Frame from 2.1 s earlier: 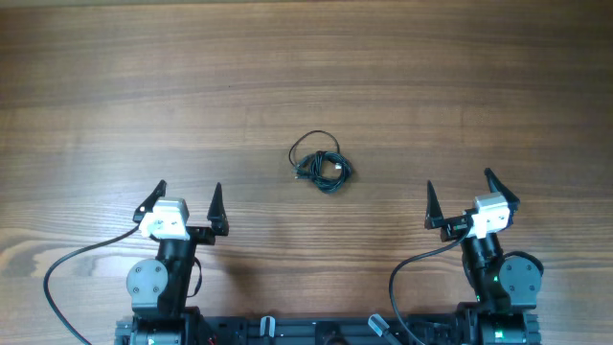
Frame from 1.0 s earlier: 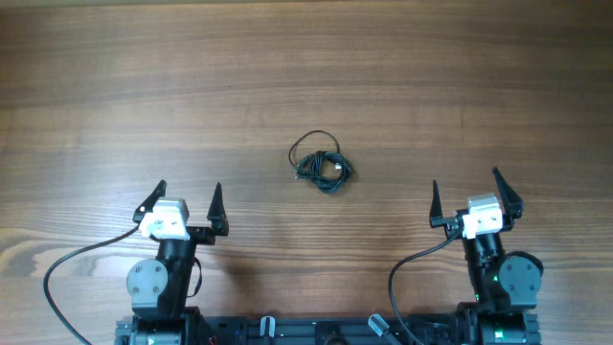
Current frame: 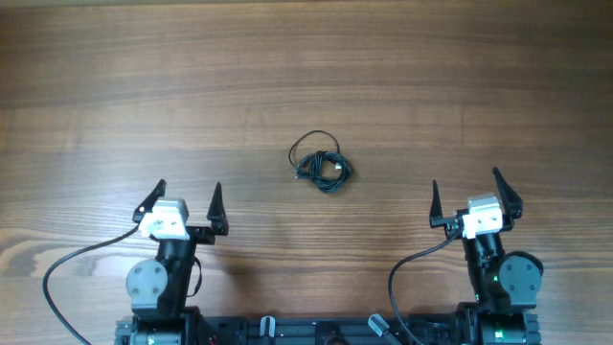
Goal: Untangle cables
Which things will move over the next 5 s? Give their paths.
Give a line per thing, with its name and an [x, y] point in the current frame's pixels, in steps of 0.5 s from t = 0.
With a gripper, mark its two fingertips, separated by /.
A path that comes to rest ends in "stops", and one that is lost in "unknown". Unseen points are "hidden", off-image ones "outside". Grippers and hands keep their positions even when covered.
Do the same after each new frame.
tangled black cable bundle: [323, 167] [323, 167] [323, 167] [323, 167] [323, 167] [322, 167] [321, 170] [311, 172] [306, 173] [303, 182] [302, 196]
robot's left gripper: [165, 181]/[217, 184] [157, 177]/[210, 179] [168, 157]/[219, 160] [193, 134]/[240, 138] [233, 139]/[274, 147] [288, 139]/[321, 148] [315, 167]/[322, 171] [276, 172]/[309, 160] [287, 171]/[300, 172] [292, 182]/[293, 182] [293, 199]/[293, 199]

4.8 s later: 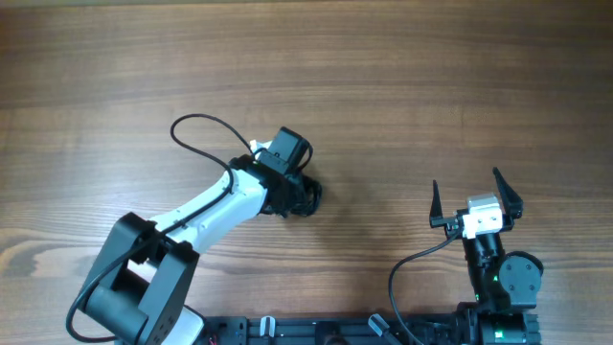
tangled black cable bundle: [297, 194] [309, 200] [314, 198] [317, 193] [311, 188] [307, 187] [317, 202] [322, 202] [320, 179] [318, 161] [321, 161]
robot's left gripper: [287, 195]/[287, 195] [300, 202]/[300, 202] [301, 199]/[302, 199] [307, 183]/[307, 183] [301, 170]/[301, 170] [246, 132]/[284, 135] [284, 171]/[311, 189] [314, 191]/[315, 191] [279, 145]/[280, 145] [306, 155]/[308, 156] [292, 152]/[294, 153]
robot's right gripper: [436, 181]/[492, 169] [424, 185]/[477, 169] [410, 193]/[427, 188] [364, 185]/[375, 191] [327, 177]/[327, 177] [318, 192]/[319, 191] [340, 198]/[340, 196] [341, 204]/[341, 201] [307, 192]/[320, 185] [312, 182]/[316, 182] [323, 174]/[324, 174]

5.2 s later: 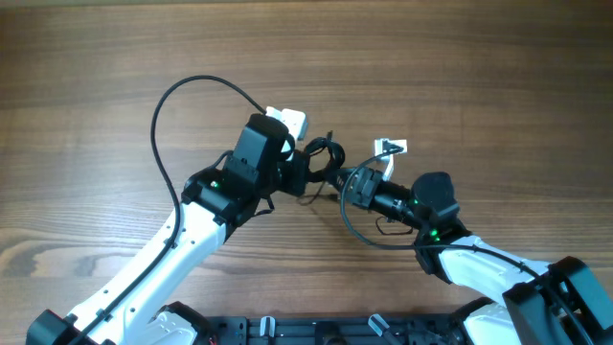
tangled black cable bundle: [324, 162] [334, 172] [331, 170] [349, 196] [353, 208] [339, 189] [341, 191] [343, 198] [350, 210] [352, 186] [348, 180]
robot's left gripper: [305, 159]/[306, 159] [332, 183]/[332, 184] [299, 158]/[299, 158] [343, 204]/[343, 204] [346, 204]/[346, 204] [322, 179]/[322, 180] [323, 179]/[323, 179] [323, 181]/[323, 181] [336, 193]/[336, 193] [337, 188]/[337, 189] [329, 179]/[329, 179]
robot's right gripper: [326, 171]/[326, 171] [334, 161]/[335, 162] [360, 161]/[367, 164] [379, 176]/[381, 157] [359, 192]/[359, 170] [375, 140]/[392, 149] [364, 171]/[372, 154] [354, 197]/[353, 170] [347, 185]/[347, 161] [370, 142]/[387, 154] [394, 154]/[410, 178]

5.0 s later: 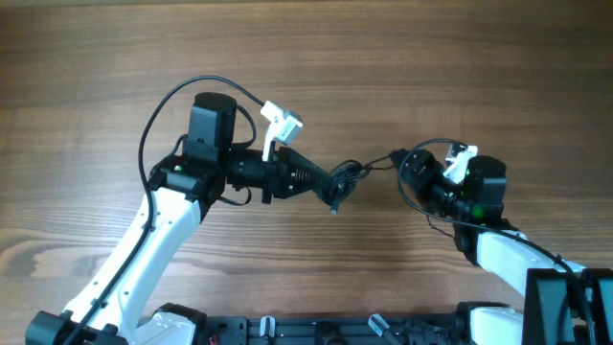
tangled black cable bundle: [348, 180] [343, 160] [326, 135] [350, 148] [358, 150] [348, 163] [332, 190] [335, 221] [324, 251] [324, 251] [317, 225]
robot's left gripper: [329, 179]/[329, 179] [325, 151]/[325, 151] [316, 126]/[316, 126] [343, 143]/[343, 143] [351, 160]/[351, 160] [308, 140]/[308, 140] [342, 195]/[343, 195] [350, 191]/[350, 191] [284, 211]/[318, 194] [261, 253]/[298, 243] [292, 266]/[300, 264]
robot's right gripper: [394, 154]/[410, 178] [397, 161]/[411, 190] [376, 165]/[380, 163] [352, 175]/[351, 178] [356, 163]/[356, 163] [353, 162]/[359, 167] [361, 187]/[366, 166] [350, 216]/[348, 194] [363, 171]/[375, 157] [364, 170]/[376, 170] [364, 170]/[376, 170]

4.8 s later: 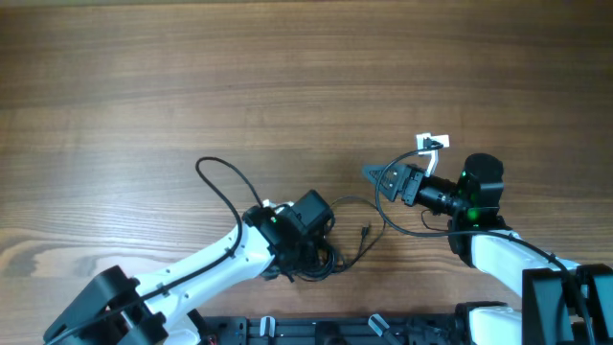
tangled black cable bundle: [324, 251] [306, 186] [302, 167] [295, 173] [316, 187] [325, 181] [326, 179] [326, 179] [323, 182] stops
robot's left gripper: [284, 267]/[310, 261] [275, 230]/[276, 230] [273, 175]/[274, 174] [252, 173]/[253, 173] [300, 183]/[301, 183] [269, 169]/[295, 164] [302, 158]/[319, 153] [315, 178]/[328, 172] [320, 162]/[320, 162] [214, 155]/[239, 119] [297, 184]/[319, 171]
robot's right gripper: [364, 170]/[376, 170] [365, 168]/[376, 171] [308, 188]/[326, 185] [318, 193]/[331, 182] [323, 192]/[327, 190] [336, 174]/[337, 174] [336, 177]/[337, 177] [334, 179]/[335, 180] [334, 180]/[335, 180] [335, 185]/[336, 185] [335, 185]/[336, 185]

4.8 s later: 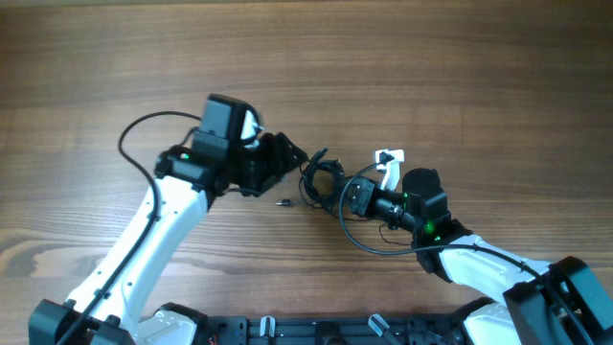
tangled black cable bundle: [323, 185] [323, 184] [323, 184] [323, 186] [324, 187] [324, 187] [323, 186] [320, 185] [321, 181] [330, 166] [330, 164]
robot's left gripper: [282, 173]/[304, 157] [318, 170]/[323, 168] [281, 130]/[282, 130] [258, 147]/[271, 116] [312, 191]/[329, 182] [314, 190]/[324, 186] [325, 183]/[325, 183] [251, 140]/[253, 134] [280, 181]/[308, 163] [264, 150]/[289, 129] [308, 155]/[332, 149]
robot's right gripper: [335, 185]/[336, 185] [335, 185]/[336, 185] [335, 186]/[336, 186] [336, 189]/[336, 190] [336, 189]/[336, 190] [336, 189]/[336, 190] [336, 189]/[337, 190] [336, 189]/[336, 190] [334, 180]/[334, 180] [350, 154]/[350, 155] [344, 160]/[344, 161]

